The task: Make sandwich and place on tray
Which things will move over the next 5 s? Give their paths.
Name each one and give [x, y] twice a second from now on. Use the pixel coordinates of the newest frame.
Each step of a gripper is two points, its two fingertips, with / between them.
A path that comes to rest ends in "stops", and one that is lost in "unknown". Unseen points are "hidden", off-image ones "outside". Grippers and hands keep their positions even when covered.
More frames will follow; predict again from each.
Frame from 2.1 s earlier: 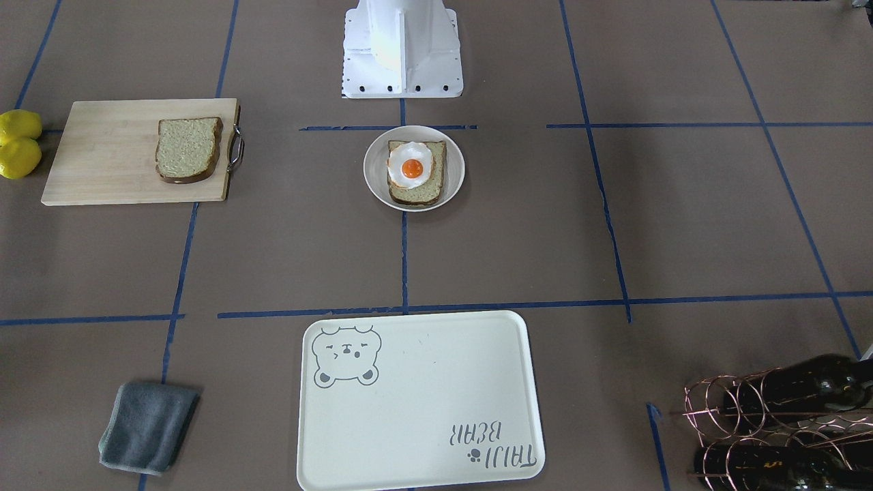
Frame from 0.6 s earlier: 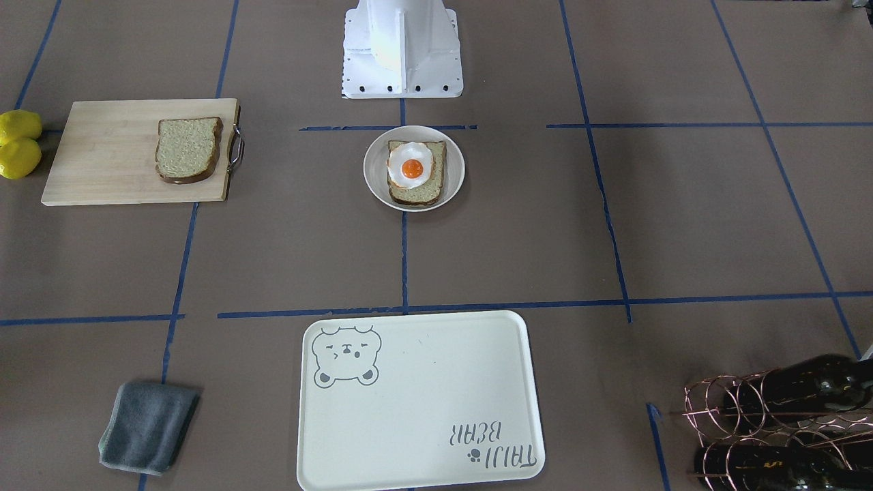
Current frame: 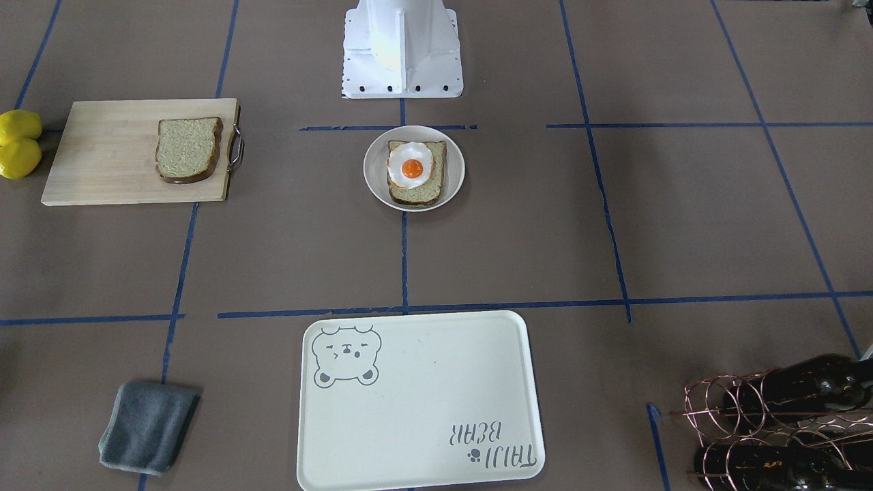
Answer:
plain bread slice: [188, 149] [188, 149] [188, 149] [188, 149] [188, 149] [188, 149] [190, 148] [191, 147] [210, 145] [283, 139] [355, 143]
robot's right gripper: outside [36, 166]/outside [116, 166]/[71, 174] [169, 160]/[128, 164] [183, 153]/[145, 155] [177, 151]/[146, 152] [169, 152]/[153, 153] [165, 152]/[159, 153] [176, 143]/[170, 144] [245, 138]/[242, 139] [348, 144]/[346, 145]

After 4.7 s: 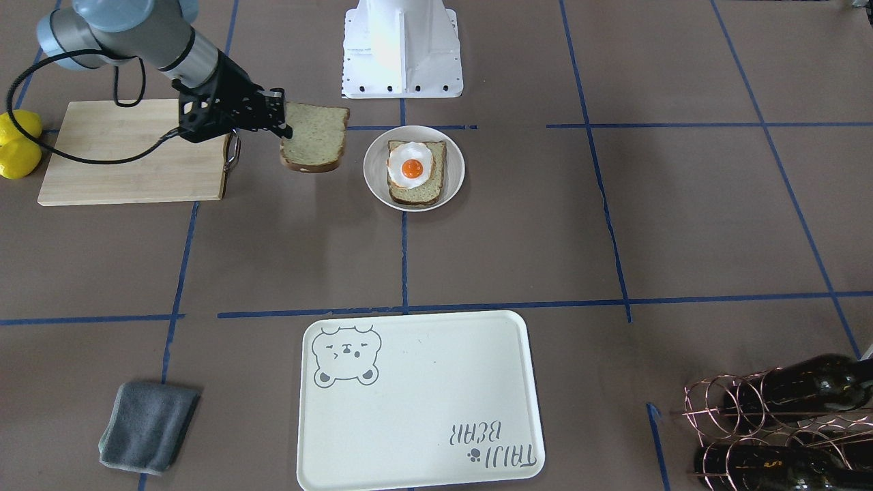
plain bread slice: [314, 136] [386, 148] [416, 155] [419, 158] stops
robot's left gripper: outside outside outside outside outside outside [854, 202]/[805, 181] [718, 198]/[679, 179] [597, 199]/[557, 184] [526, 197]/[482, 188] [484, 187]/[442, 181]
robot's right gripper: [292, 137]/[289, 138] [373, 150]/[371, 151] [398, 161]/[395, 162] [396, 166]/[394, 167] [405, 163]/[384, 170] [411, 153]/[371, 166] [351, 169]/[310, 179] [277, 200]/[236, 204] [213, 208]/[170, 212] [176, 205]/[132, 211] [163, 203]/[119, 209]

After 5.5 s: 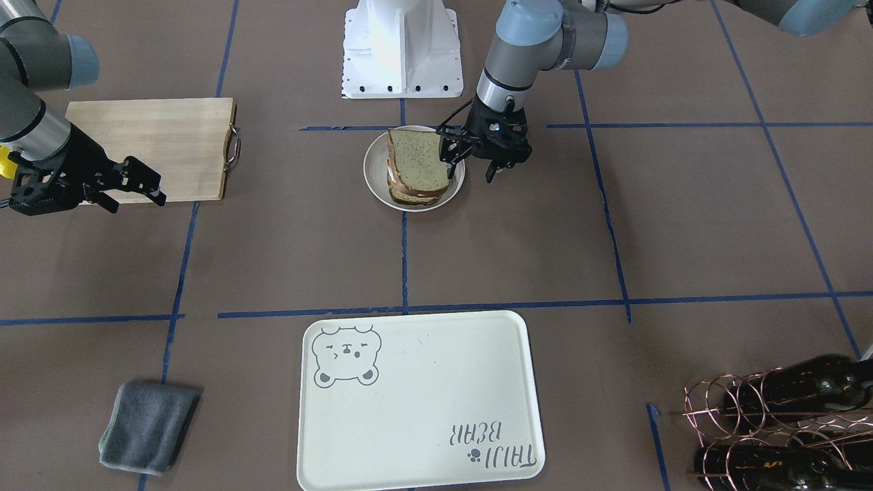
plain bread slice: [421, 162] [421, 162] [421, 162] [421, 162] [421, 162] [420, 156] [416, 154] [411, 158] [405, 161] [419, 223] [426, 279]
white round plate: [413, 168] [413, 168] [413, 168] [413, 168] [413, 167] [412, 162] [409, 161] [404, 164] [398, 168] [411, 229] [416, 285]
bread slice with fried egg: [416, 172] [416, 172] [416, 172] [416, 172] [416, 171] [414, 165] [411, 164] [405, 167] [400, 170] [413, 232] [419, 288]
robot's left gripper: [484, 183]/[448, 179] [487, 177]/[455, 174] [479, 172]/[453, 169] [477, 171]/[453, 169] [472, 171]/[453, 169] [466, 169]/[453, 168] [451, 156]/[449, 156] [437, 146]/[435, 146] [447, 168]/[445, 168] [466, 227]/[464, 227] [472, 286]/[470, 285]

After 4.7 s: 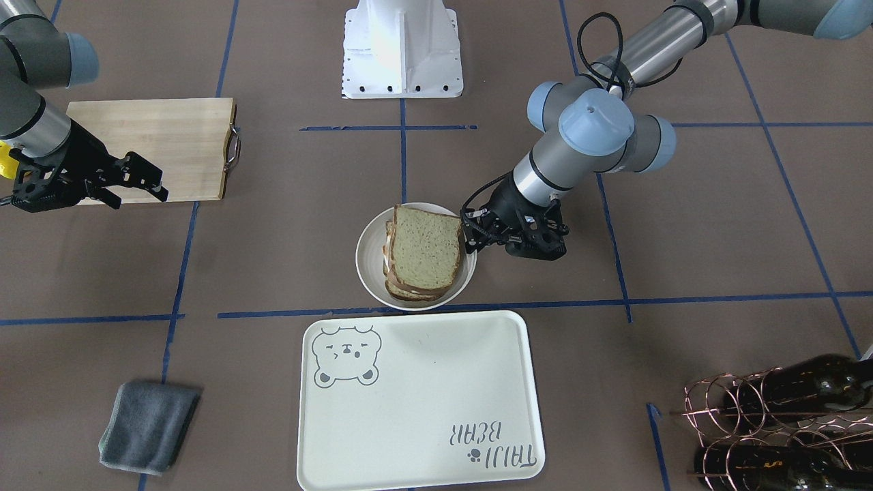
plain bread slice: [426, 250] [426, 300] [423, 336] [419, 365] [416, 377] [413, 382] stops
white round plate: [416, 256] [416, 307] [414, 343] [410, 370] [410, 382] stops
bread slice with fried egg: [419, 259] [419, 309] [416, 346] [412, 373] [411, 384] stops
robot's left gripper: [469, 253]/[467, 252] [472, 305]/[470, 305] [467, 338]/[465, 338] [463, 359]/[461, 360] [465, 371]/[463, 371] [465, 371]/[456, 372] [506, 349]/[467, 348] [617, 293]/[574, 282] [734, 221]/[688, 203] [870, 187]/[814, 170] outside
robot's right gripper: [165, 198]/[122, 205] [167, 196]/[123, 203] [167, 195]/[124, 202] [167, 195]/[124, 202] [168, 194]/[125, 201] [169, 192]/[126, 199] [140, 198]/[97, 203] [69, 208]/[23, 212] outside outside outside

